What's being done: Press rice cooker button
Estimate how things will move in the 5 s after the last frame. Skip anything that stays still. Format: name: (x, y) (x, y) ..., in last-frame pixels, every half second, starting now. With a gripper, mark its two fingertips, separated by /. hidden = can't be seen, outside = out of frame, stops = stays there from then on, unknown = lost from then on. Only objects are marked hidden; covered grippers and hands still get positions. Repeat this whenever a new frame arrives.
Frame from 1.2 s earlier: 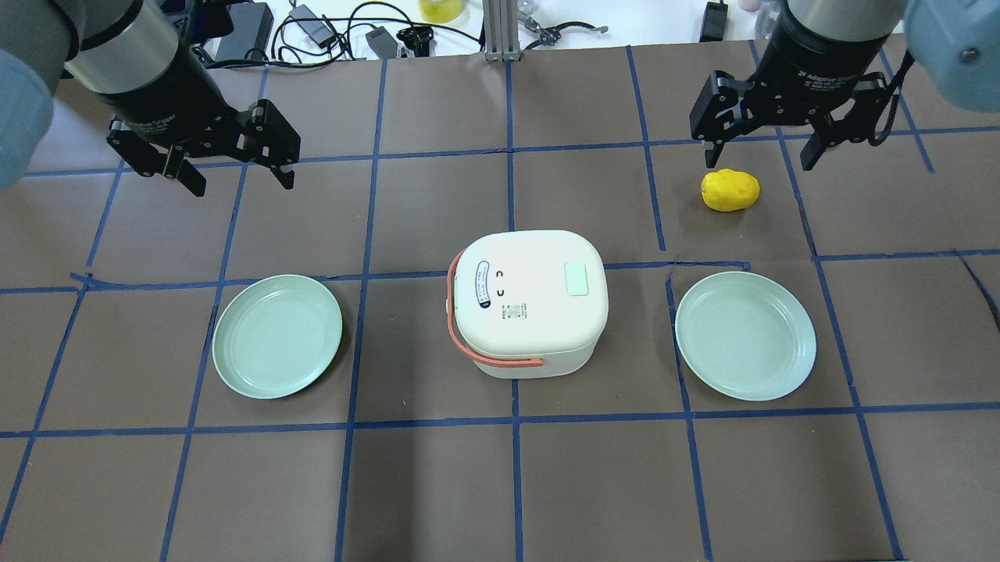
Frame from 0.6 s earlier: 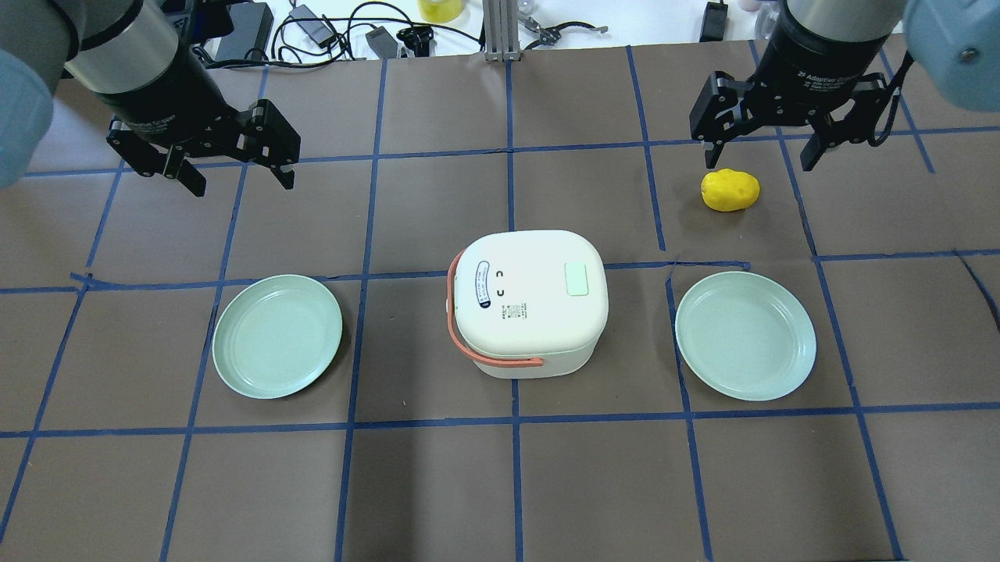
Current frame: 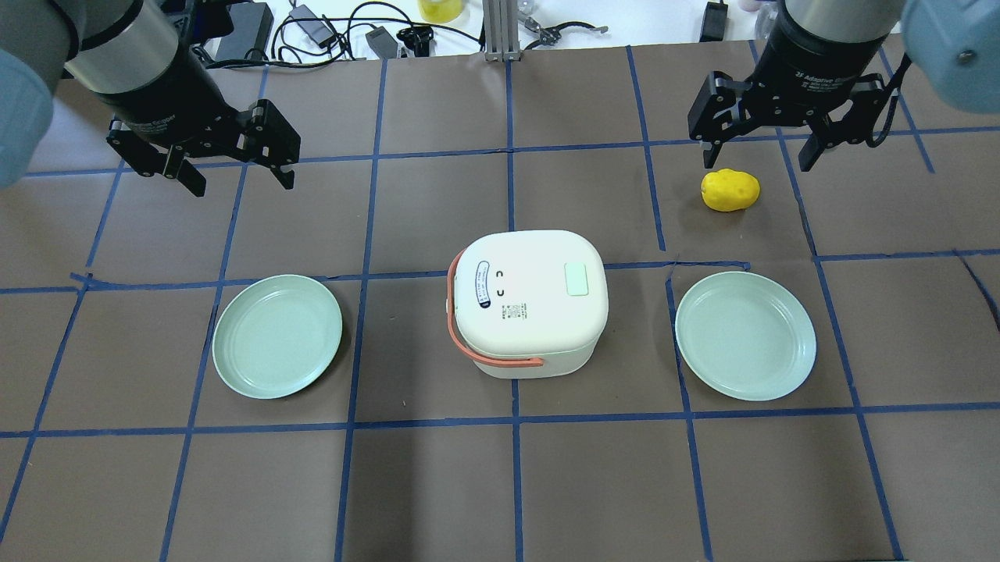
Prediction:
robot's right gripper: (711, 160)/(800, 163) (711, 162)/(799, 165) (710, 163)/(799, 166) (713, 168)/(774, 171) (703, 196)/(703, 196) (636, 231)/(636, 231) (597, 262)/(597, 262) (589, 280)/(589, 280) (582, 282)/(582, 282) stops

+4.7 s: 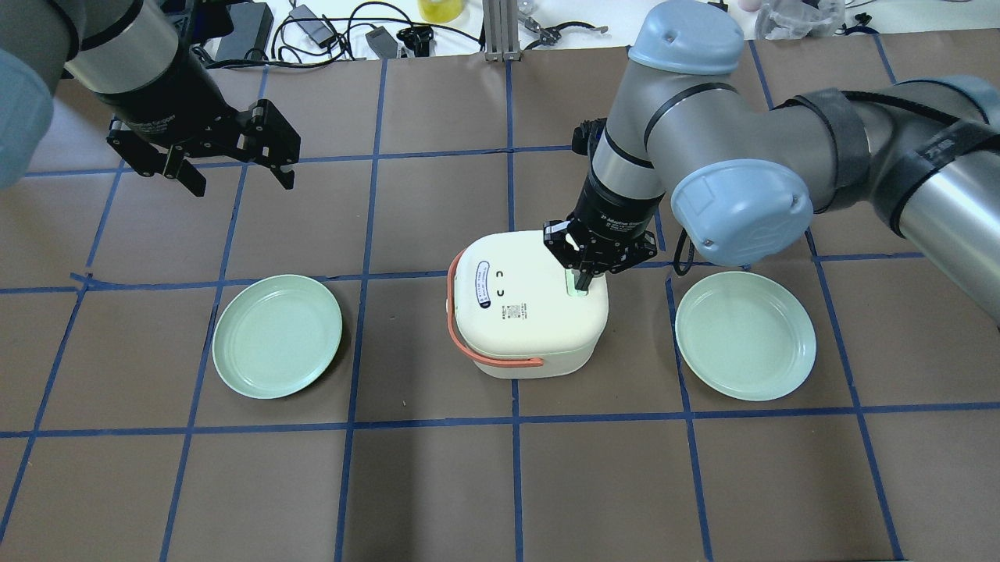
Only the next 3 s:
white rice cooker lid: (530, 292) (518, 282) (506, 271) (494, 261) (458, 256) stops
robot's right gripper: (582, 283)/(582, 283) (582, 285)/(582, 285) (582, 261)/(582, 261) (601, 178)/(661, 189) (655, 146)/(738, 149) (706, 147)/(792, 143) (714, 149)/(800, 145)

